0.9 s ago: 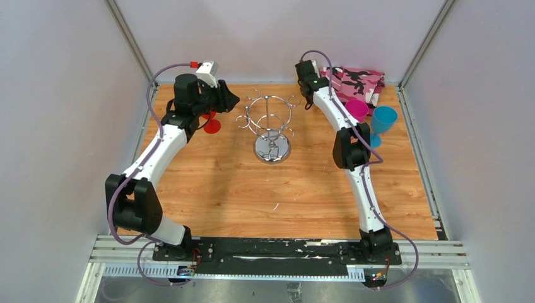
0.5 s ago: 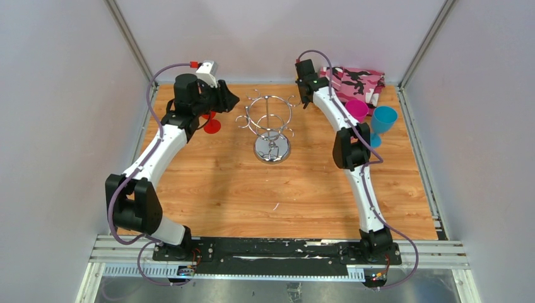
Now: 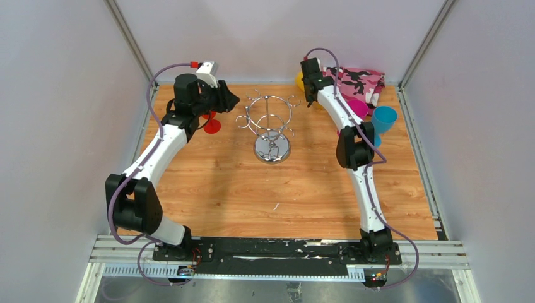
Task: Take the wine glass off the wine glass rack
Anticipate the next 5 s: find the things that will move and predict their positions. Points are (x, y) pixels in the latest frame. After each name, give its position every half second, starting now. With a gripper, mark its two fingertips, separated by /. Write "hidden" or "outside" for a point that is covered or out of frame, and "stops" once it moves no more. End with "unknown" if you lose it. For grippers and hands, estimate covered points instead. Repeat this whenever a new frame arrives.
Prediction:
yellow wine glass: (308, 86) (308, 86) (303, 95) (299, 104) (298, 99) (301, 72) (300, 61) (298, 57) (287, 64) (269, 72) (255, 75)
robot's left gripper: (231, 97)/(239, 98) (233, 100)/(241, 101) (234, 101)/(242, 102) (234, 101)/(242, 102) (234, 101)/(242, 102) (232, 98)/(239, 99) (210, 69)/(224, 68) (233, 54)/(244, 61) (242, 70)/(248, 84) (245, 79)/(251, 96) (257, 84)/(262, 101)
robot's right gripper: (314, 98)/(319, 98) (319, 90)/(327, 89) (322, 107)/(329, 106) (322, 116)/(325, 116) (322, 110)/(322, 110) (325, 89)/(325, 89) (340, 61)/(341, 61) (328, 68)/(328, 68) (317, 74)/(317, 74) (298, 81)/(298, 81) (287, 80)/(287, 80)

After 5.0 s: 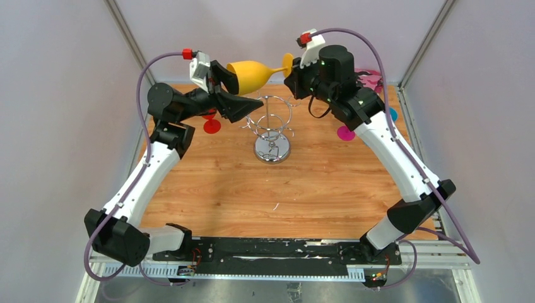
yellow wine glass: (254, 75) (255, 73) (247, 72) (199, 48) (200, 113) (213, 134) (216, 141) (215, 141) (211, 144) stops
robot's left gripper: (258, 84)/(263, 101) (260, 83)/(260, 83) (256, 82)/(256, 82) (203, 42)/(204, 42) (206, 104)/(206, 104) (221, 134)/(221, 134) (224, 139)/(224, 139) (223, 138)/(223, 138) (218, 142)/(220, 142) (211, 137)/(220, 137) (198, 104)/(211, 103)
robot's right gripper: (285, 81)/(285, 81) (286, 83)/(286, 83) (273, 92)/(296, 81) (303, 92)/(333, 84) (310, 99)/(341, 92) (319, 99)/(350, 92) (321, 99)/(353, 93) (319, 100)/(351, 95) stops

